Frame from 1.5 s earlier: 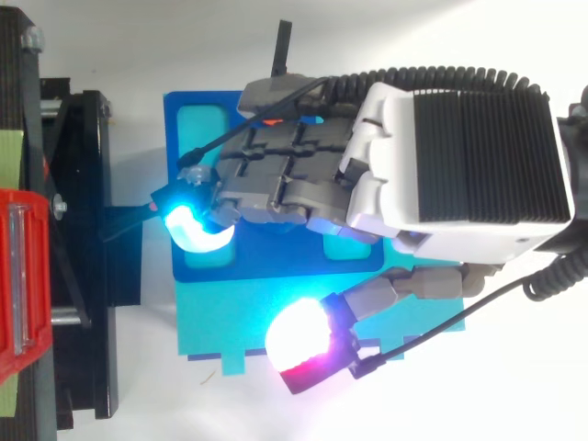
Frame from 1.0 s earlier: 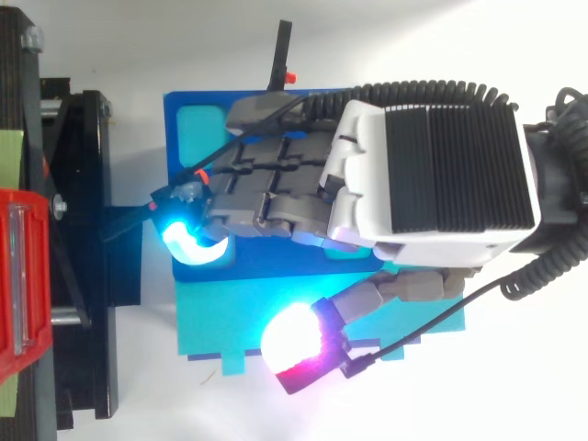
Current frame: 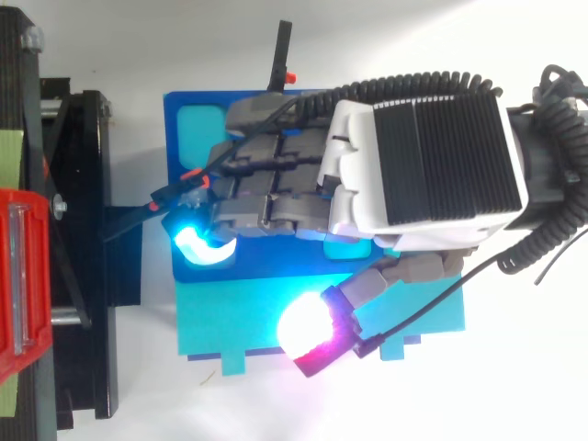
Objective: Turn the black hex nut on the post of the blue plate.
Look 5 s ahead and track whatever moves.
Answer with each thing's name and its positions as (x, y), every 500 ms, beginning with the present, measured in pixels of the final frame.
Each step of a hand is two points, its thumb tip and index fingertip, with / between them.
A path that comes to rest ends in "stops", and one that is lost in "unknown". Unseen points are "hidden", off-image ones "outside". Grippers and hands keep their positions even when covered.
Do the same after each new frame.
five-fingered robot hand: (298, 337)/(203, 243) (310, 287)/(214, 195) (322, 237)/(225, 146) (316, 224)/(210, 127) (293, 293)/(195, 191) (284, 323)/(190, 219) (296, 293)/(203, 196) (307, 264)/(215, 172) (314, 234)/(219, 144) (313, 204)/(212, 110) (296, 274)/(199, 174)

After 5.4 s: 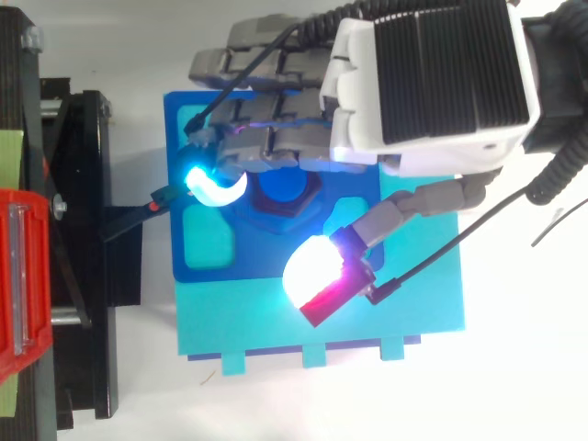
five-fingered robot hand: (304, 281)/(214, 185) (318, 244)/(230, 152) (329, 203)/(240, 116) (316, 232)/(221, 136) (307, 248)/(218, 150) (301, 257)/(220, 157) (297, 259)/(223, 159) (306, 233)/(231, 138) (313, 209)/(238, 118) (299, 238)/(215, 136) (280, 302)/(201, 197)

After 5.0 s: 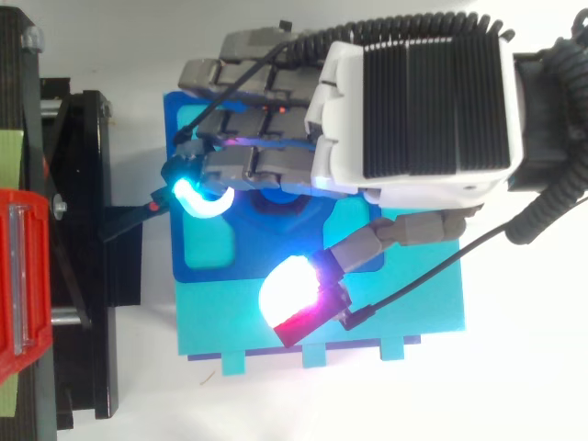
five-fingered robot hand: (280, 302)/(201, 197) (282, 303)/(206, 199) (286, 301)/(212, 200) (295, 277)/(220, 181) (307, 234)/(230, 143) (309, 216)/(226, 123) (289, 274)/(204, 173) (285, 302)/(207, 198) (298, 283)/(220, 187) (313, 244)/(231, 152) (316, 226)/(230, 134)

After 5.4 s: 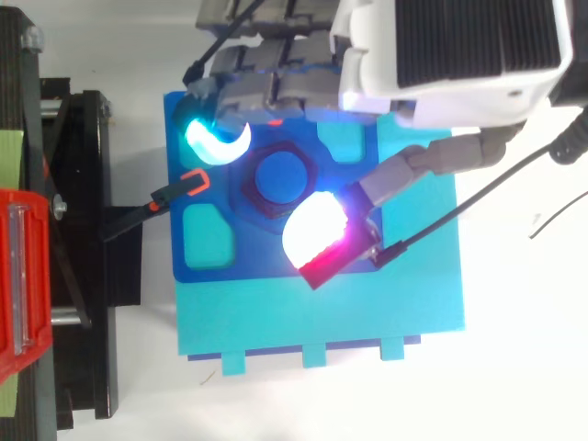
five-fingered robot hand: (306, 242)/(215, 141) (287, 304)/(205, 202) (284, 320)/(205, 217) (290, 309)/(213, 210) (296, 290)/(220, 195) (302, 261)/(224, 170) (311, 227)/(232, 139) (307, 227)/(223, 134) (293, 256)/(213, 157) (278, 287)/(209, 188) (269, 307)/(207, 207)

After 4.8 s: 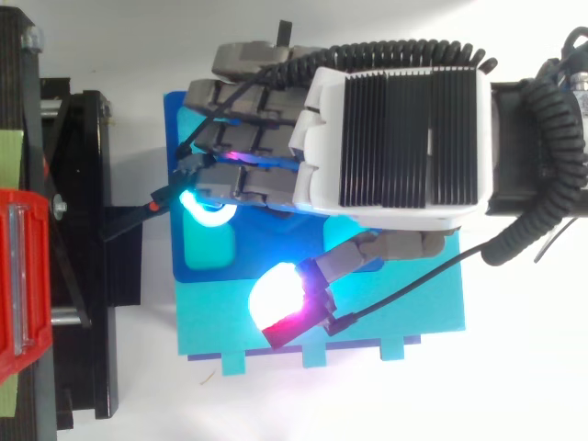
five-fingered robot hand: (269, 306)/(207, 206) (270, 308)/(207, 209) (273, 300)/(212, 204) (277, 282)/(216, 188) (286, 243)/(224, 155) (286, 225)/(221, 135) (276, 267)/(208, 169) (290, 276)/(204, 198) (296, 251)/(208, 201) (296, 246)/(208, 199) (300, 242)/(211, 194)

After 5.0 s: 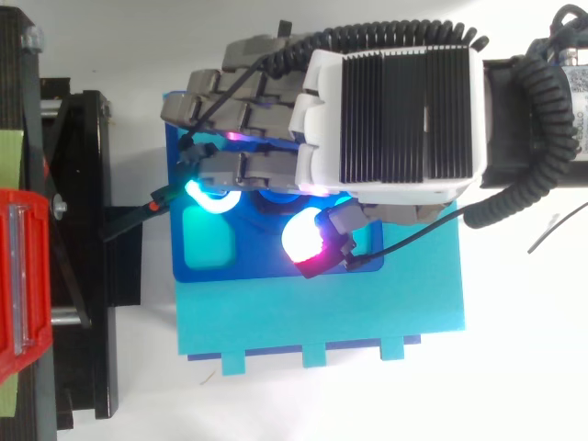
five-fingered robot hand: (300, 242)/(211, 194) (303, 240)/(212, 193) (306, 238)/(213, 192) (308, 237)/(214, 191) (308, 237)/(215, 190) (308, 236)/(215, 189) (303, 244)/(206, 191) (290, 267)/(182, 197) (298, 280)/(180, 190) (368, 258)/(246, 145) outside

